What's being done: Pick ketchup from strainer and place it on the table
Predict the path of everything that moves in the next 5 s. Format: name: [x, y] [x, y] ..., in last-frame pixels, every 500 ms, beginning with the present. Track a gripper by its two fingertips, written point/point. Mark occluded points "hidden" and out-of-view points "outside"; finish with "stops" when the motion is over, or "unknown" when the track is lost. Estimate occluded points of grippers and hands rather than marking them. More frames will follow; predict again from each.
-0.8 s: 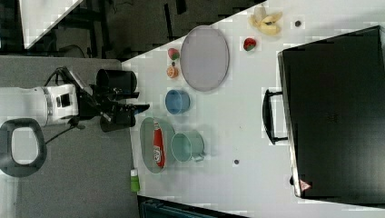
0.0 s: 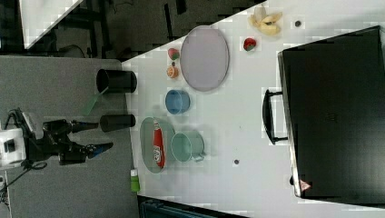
red ketchup bottle: [158, 146] [158, 146] [158, 146] [158, 146] [158, 146] [158, 146] [157, 145] [146, 141] [127, 136] [118, 131] [152, 126]
black robot gripper: [99, 125]/[113, 145] [98, 144]/[109, 151] [109, 152]/[120, 154] [133, 157]/[143, 156] [153, 159]/[162, 159] [156, 155]/[164, 155] [156, 153]/[163, 152] [145, 149]/[152, 149] [126, 145]/[133, 145] [118, 140]/[124, 141] [150, 134]/[155, 137]

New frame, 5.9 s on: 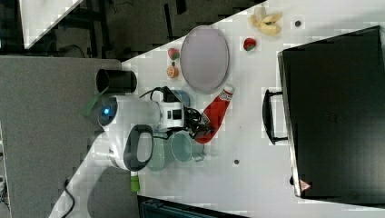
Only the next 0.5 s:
red ketchup bottle: [214, 116] [225, 122]
black robot gripper: [209, 123]/[214, 130] [222, 127]/[226, 134]

